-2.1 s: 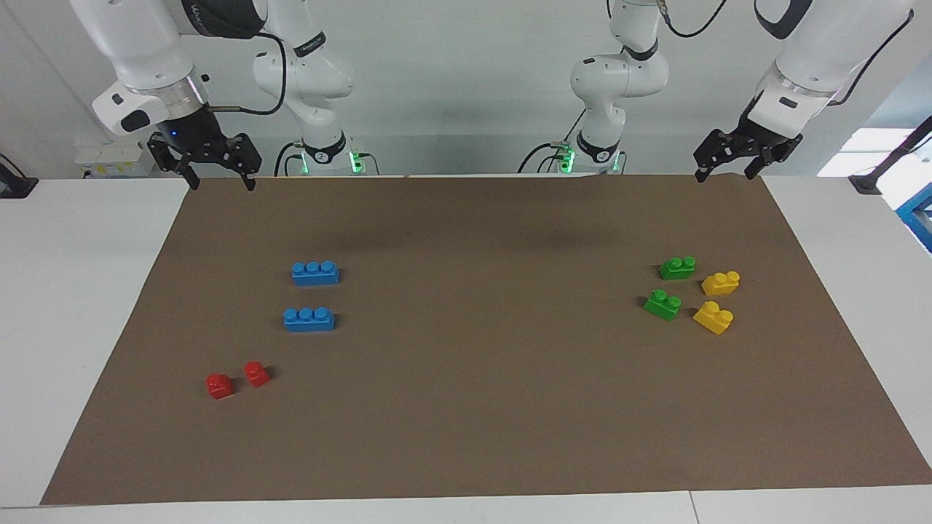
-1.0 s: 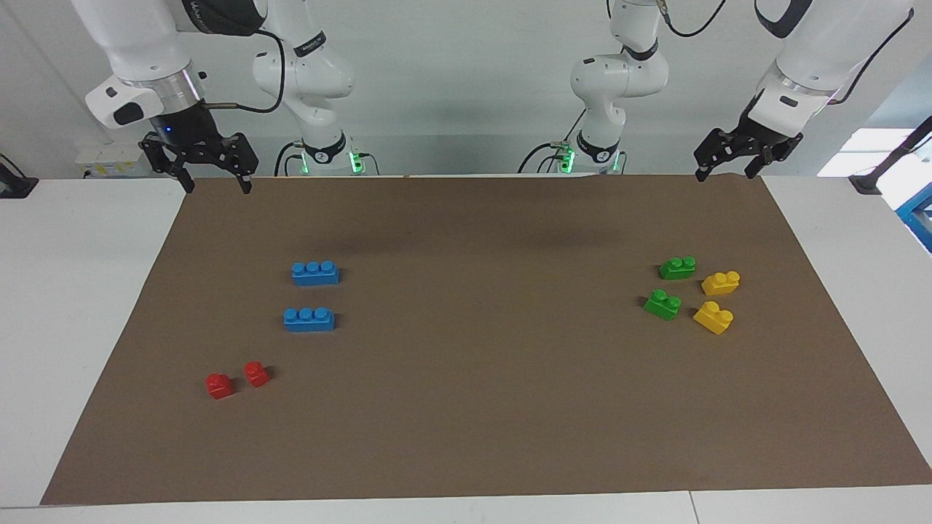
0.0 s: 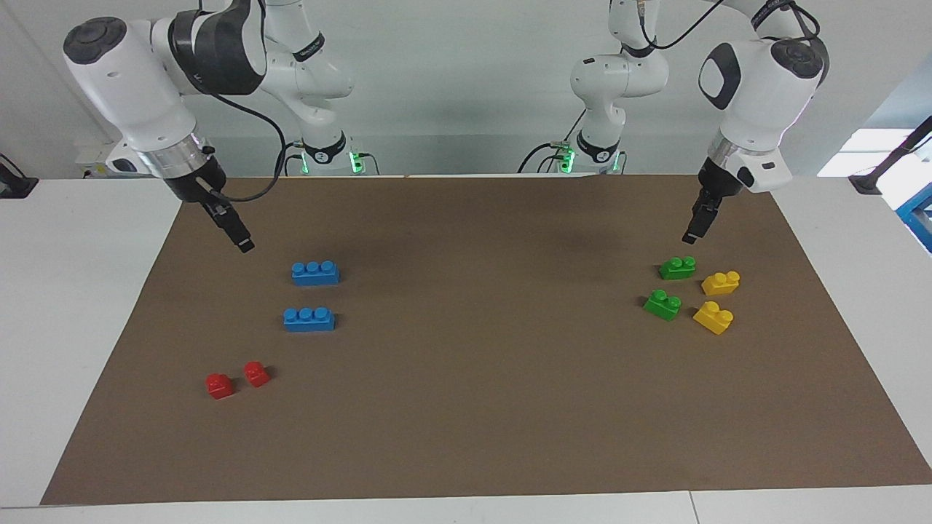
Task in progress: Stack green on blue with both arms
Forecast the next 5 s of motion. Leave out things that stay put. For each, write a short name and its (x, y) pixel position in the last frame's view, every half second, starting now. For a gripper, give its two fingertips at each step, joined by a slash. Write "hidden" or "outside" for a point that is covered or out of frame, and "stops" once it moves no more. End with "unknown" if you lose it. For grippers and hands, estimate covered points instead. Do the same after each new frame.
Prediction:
robot's left gripper: (689, 240)/(698, 212) (671, 280)/(674, 250) (661, 301)/(666, 271) (660, 308)/(668, 279) (667, 313)/(675, 284) (662, 320)/(670, 291) (661, 323)/(669, 297) (665, 325)/(672, 298) (664, 322)/(669, 306) (665, 320)/(668, 309) (681, 318)/(683, 307)
robot's right gripper: (226, 221)/(248, 247) (253, 248)/(259, 284) (265, 278)/(263, 317) (273, 287)/(270, 326) (285, 291)/(283, 329) (291, 302)/(289, 338) (295, 306)/(293, 342) (296, 307)/(293, 343) (289, 309)/(286, 341) (295, 310)/(292, 340) (298, 319)/(297, 332)

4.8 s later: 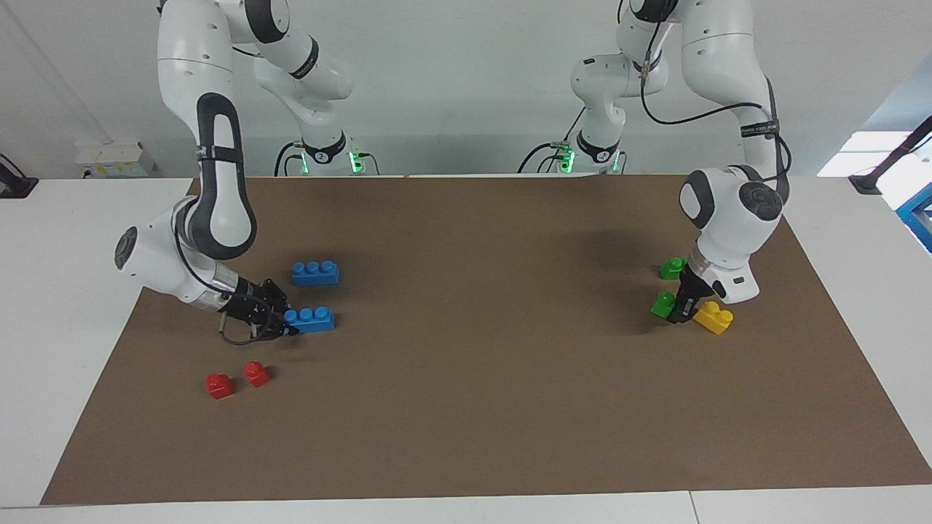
blue three-stud brick: (309, 319) (314, 319) (382, 293) (451, 282) (471, 285) (475, 285) stops
green two-stud brick: (668, 307) (687, 287) (697, 245) (677, 235) (653, 232) (591, 239) (545, 239) (516, 245) (497, 252) (484, 258) (478, 262)
robot's left gripper: (672, 321)/(675, 310) (691, 301)/(694, 290) (704, 261)/(705, 248) (692, 246)/(687, 232) (669, 246)/(663, 233) (603, 253)/(599, 241) (555, 253)/(551, 242) (527, 259)/(522, 248) (506, 267)/(501, 256) (490, 268)/(486, 257) (488, 274)/(485, 264)
robot's right gripper: (298, 317)/(296, 333) (302, 319)/(301, 332) (370, 293)/(370, 306) (450, 276)/(450, 290) (455, 284)/(455, 297) (460, 284)/(461, 296) stops

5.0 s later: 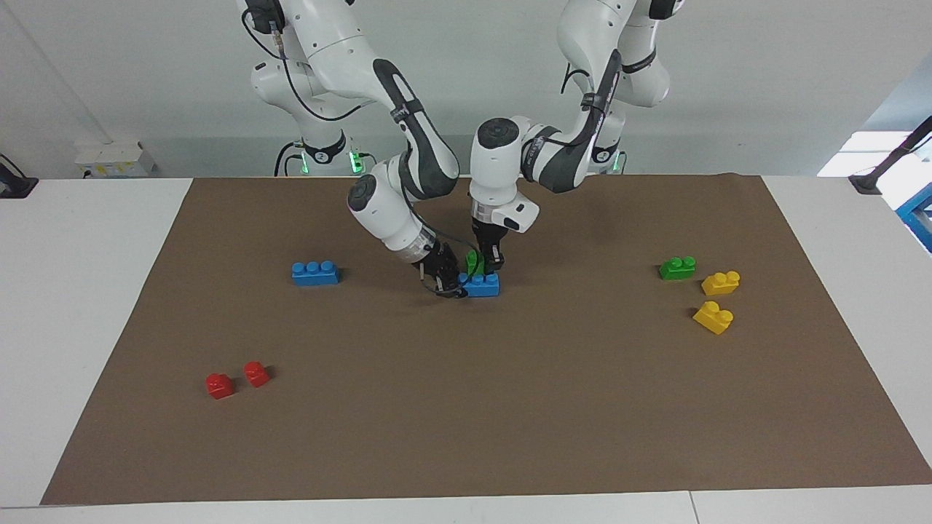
robot's left gripper: (488, 274)/(485, 264) (489, 275)/(485, 265) (493, 283)/(489, 272) (493, 283)/(489, 273) (493, 284)/(490, 274) (493, 287)/(490, 277) (494, 297)/(489, 278) (504, 297)/(496, 269) (533, 281)/(521, 252) (612, 248)/(603, 215) (671, 227)/(680, 197)
robot's right gripper: (464, 284)/(465, 295) (464, 284)/(464, 296) (464, 285)/(464, 296) (464, 285)/(464, 296) (464, 285)/(464, 296) (464, 285)/(464, 296) (463, 285)/(464, 296) (463, 285)/(464, 296) (463, 285)/(464, 296) (457, 283)/(457, 304) (430, 278)/(425, 311)

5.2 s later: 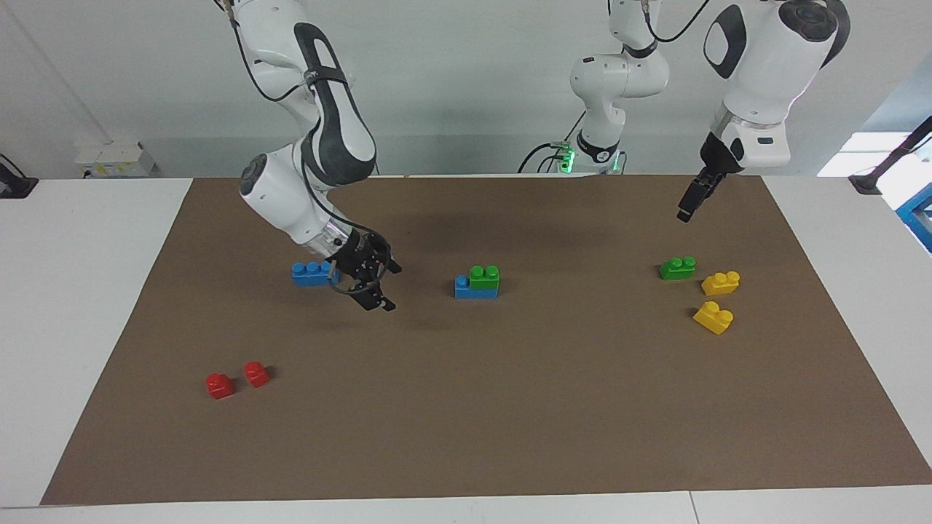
robot's left gripper: (685, 218)/(706, 193) (697, 206)/(731, 192) (697, 200)/(735, 190) (699, 200)/(737, 190) (707, 193)/(747, 183) (704, 196)/(744, 186) (705, 190)/(748, 186) stops
robot's right gripper: (400, 274)/(394, 308) (318, 263)/(323, 293) (250, 236)/(279, 250) (216, 209)/(262, 211) (217, 200)/(267, 200) (213, 205)/(264, 206) (212, 205)/(263, 206) (221, 206)/(273, 205) (202, 207)/(253, 208) (198, 203)/(250, 205) (194, 200)/(246, 204)

